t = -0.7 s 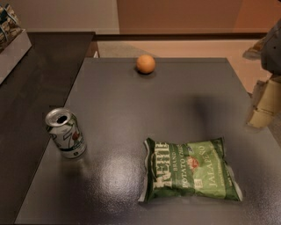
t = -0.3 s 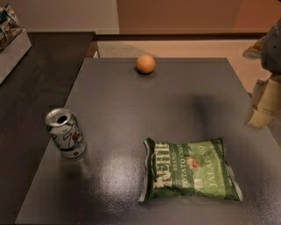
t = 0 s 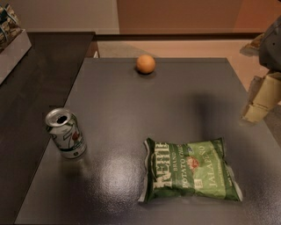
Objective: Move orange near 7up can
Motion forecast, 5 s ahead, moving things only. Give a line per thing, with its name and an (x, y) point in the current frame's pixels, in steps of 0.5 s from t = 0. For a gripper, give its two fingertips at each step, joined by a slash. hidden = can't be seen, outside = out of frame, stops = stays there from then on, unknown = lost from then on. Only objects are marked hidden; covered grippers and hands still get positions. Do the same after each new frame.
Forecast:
robot gripper: (244, 123)/(241, 52) (226, 109)/(228, 45) (206, 100)/(213, 44) (187, 93)/(198, 44) (169, 87)/(185, 47) (156, 81)/(176, 46) (148, 78)/(169, 46) (143, 76)/(163, 46) (137, 74)/(158, 46) (138, 74)/(153, 54) (140, 72)/(148, 58)

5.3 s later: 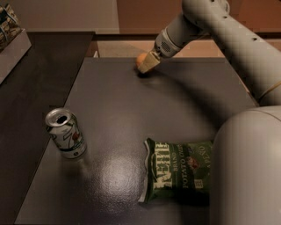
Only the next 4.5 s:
orange: (145, 62) (143, 72) (140, 83) (134, 93) (121, 103) (110, 111) (102, 120) (99, 125) (97, 127) (97, 127)
robot gripper: (141, 71)/(144, 61) (140, 83)/(141, 70) (139, 94)/(139, 79) (134, 105)/(132, 89) (122, 115)/(119, 98) (112, 124)/(107, 106) (105, 133)/(99, 114) (102, 138)/(95, 118) (101, 141)/(94, 120) (110, 150)/(95, 106)

